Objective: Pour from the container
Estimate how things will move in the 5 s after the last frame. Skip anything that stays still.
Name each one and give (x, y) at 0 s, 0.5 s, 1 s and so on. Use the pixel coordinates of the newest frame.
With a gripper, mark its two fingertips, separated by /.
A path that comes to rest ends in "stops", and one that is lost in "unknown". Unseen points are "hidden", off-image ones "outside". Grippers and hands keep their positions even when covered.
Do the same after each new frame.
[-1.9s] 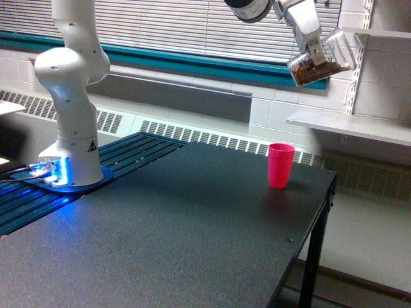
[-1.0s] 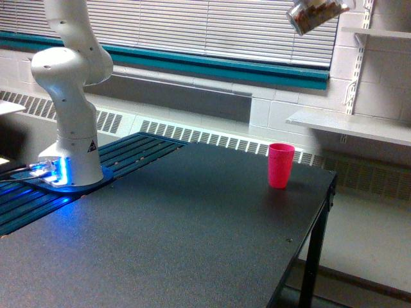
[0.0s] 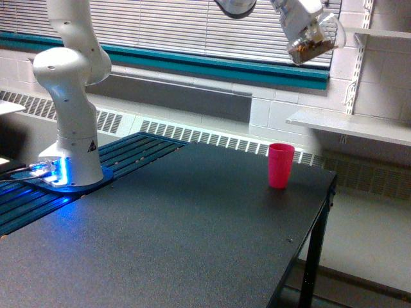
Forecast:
clear plastic cup: (317, 38) (300, 53) (286, 68) (276, 85) (270, 98) (265, 110) (262, 121) (264, 124) (264, 128) stops
gripper: (313, 46)/(313, 47) (296, 59)/(295, 60) (283, 74)/(282, 75) (274, 92)/(273, 92) (269, 103)/(268, 103) (264, 113)/(263, 113) (261, 124)/(260, 124) (263, 127)/(262, 127) (263, 131)/(261, 131) (263, 133)/(262, 133) (266, 134)/(265, 134)

